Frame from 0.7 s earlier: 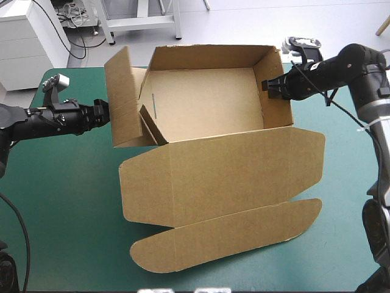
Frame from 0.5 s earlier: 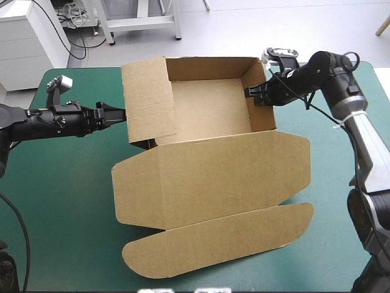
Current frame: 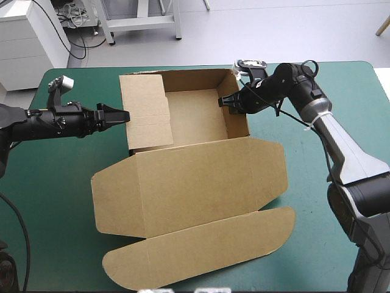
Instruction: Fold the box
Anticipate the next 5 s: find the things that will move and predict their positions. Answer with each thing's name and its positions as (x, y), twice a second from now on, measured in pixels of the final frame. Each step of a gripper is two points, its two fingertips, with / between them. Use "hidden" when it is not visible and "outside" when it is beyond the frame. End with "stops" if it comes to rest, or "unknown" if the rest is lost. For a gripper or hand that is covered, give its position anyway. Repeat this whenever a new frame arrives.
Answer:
brown cardboard box: (188, 176) (171, 180) (166, 185) (170, 187) (180, 193) (190, 200) (198, 209) (196, 210) (194, 211) stops
left gripper: (129, 114)/(129, 118) (126, 121)/(126, 125) (116, 137)/(116, 141) (112, 145)/(110, 150) (122, 146)/(119, 151) (136, 148)/(132, 153) (150, 154)/(144, 157) (148, 128)/(141, 136) (146, 101)/(138, 116) (138, 85)/(130, 104) (105, 114)/(100, 132)
right gripper: (230, 110)/(235, 110) (214, 114)/(219, 114) (205, 120)/(210, 119) (205, 123)/(210, 122) (216, 128)/(222, 127) (230, 137)/(235, 136) (242, 152)/(247, 151) (244, 140)/(255, 140) (247, 127)/(263, 128) (247, 122)/(268, 123) (241, 148)/(260, 148)

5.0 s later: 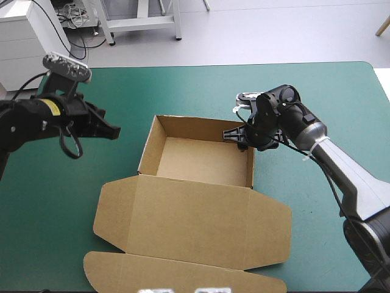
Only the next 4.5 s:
brown cardboard box: (193, 212) (221, 203) (249, 194) (295, 187) (332, 183) stops
left gripper: (105, 113)/(100, 131) (102, 169)/(99, 193) (100, 225)/(98, 256) (99, 247)/(97, 281) (99, 246)/(97, 281) (99, 247)/(97, 282) (99, 247)/(97, 282) (101, 248)/(99, 283) (104, 248)/(101, 284) (106, 249)/(102, 284)
right gripper: (241, 148)/(260, 148) (270, 143)/(283, 143) (300, 137)/(307, 138) (350, 141)/(353, 142) (389, 149)/(389, 151) (389, 149)/(389, 155) (386, 151)/(389, 160) (362, 192)/(382, 197) (340, 232)/(375, 232) (330, 260)/(372, 250)

